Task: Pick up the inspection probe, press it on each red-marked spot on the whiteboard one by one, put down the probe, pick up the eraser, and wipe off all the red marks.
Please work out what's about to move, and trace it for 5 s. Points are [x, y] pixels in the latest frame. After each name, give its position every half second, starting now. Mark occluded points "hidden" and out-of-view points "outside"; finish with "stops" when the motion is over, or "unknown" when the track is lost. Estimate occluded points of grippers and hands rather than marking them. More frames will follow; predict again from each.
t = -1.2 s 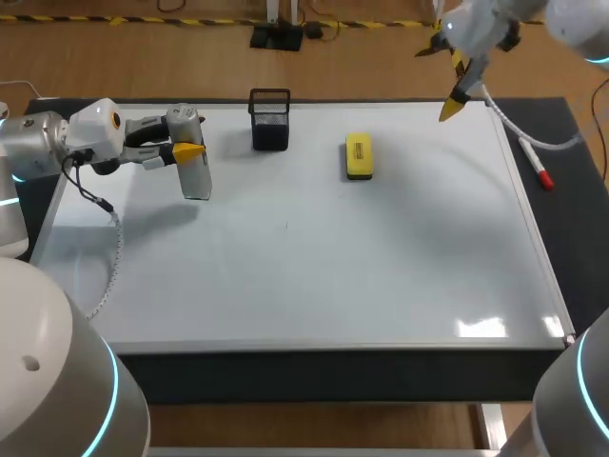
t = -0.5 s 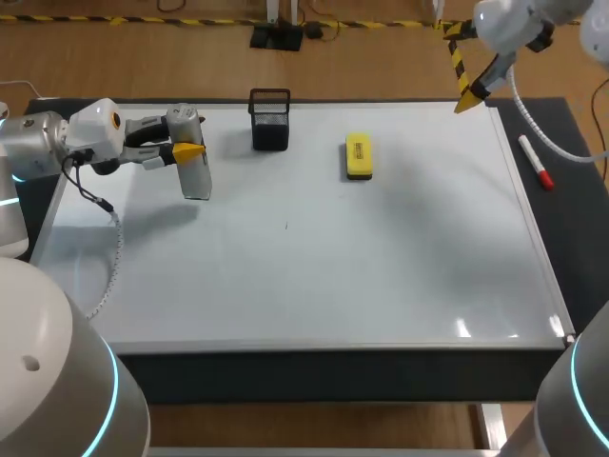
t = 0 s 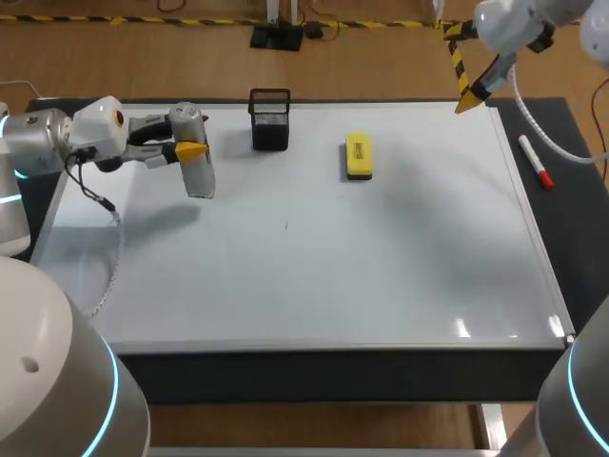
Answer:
gray cylindrical inspection probe: [193, 150] [196, 92] [223, 51] [250, 43] [263, 51] [267, 61] [267, 71] [267, 80] [266, 88] [268, 93] [269, 96]
robot's left gripper: [198, 130] [201, 71] [228, 25] [260, 23] [272, 28] [274, 38] [273, 48] [273, 57] [272, 65] [274, 71] [276, 72]

